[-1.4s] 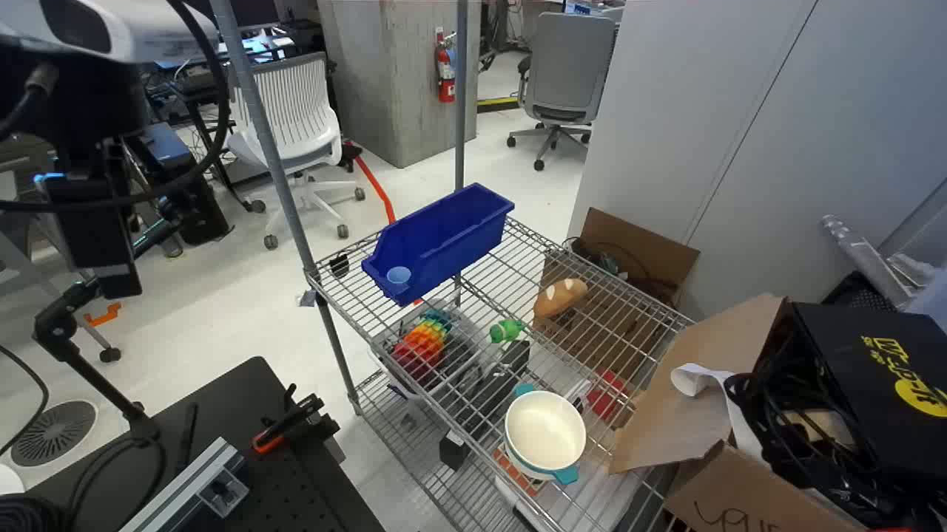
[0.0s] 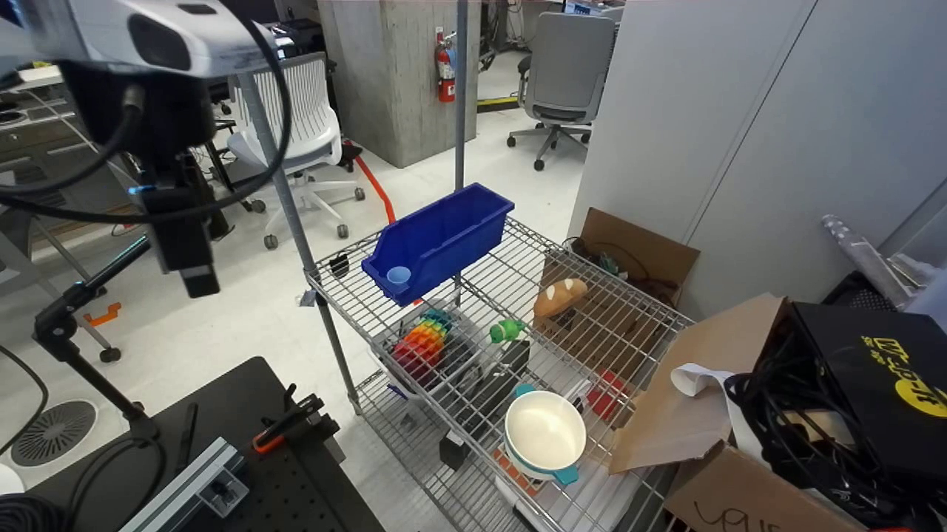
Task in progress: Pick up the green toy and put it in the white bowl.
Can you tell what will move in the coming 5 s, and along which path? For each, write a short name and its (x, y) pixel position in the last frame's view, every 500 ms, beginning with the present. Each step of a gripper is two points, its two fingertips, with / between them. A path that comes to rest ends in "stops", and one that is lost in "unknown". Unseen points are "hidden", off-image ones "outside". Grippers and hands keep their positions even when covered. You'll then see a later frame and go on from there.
green toy: (506, 330) (506, 330) (506, 330) (506, 330) (506, 330) (506, 329) (503, 315) (534, 321) (558, 365) (542, 425) (530, 439)
gripper: (212, 293)/(203, 241) (390, 304)/(369, 259) (477, 294)/(457, 256) (502, 318)/(483, 286) (514, 339)/(495, 310) (514, 343)/(503, 326) (507, 325)/(504, 320) (536, 328)/(534, 325) (558, 376)/(558, 372) (541, 438)/(543, 435) (528, 446)/(534, 439)

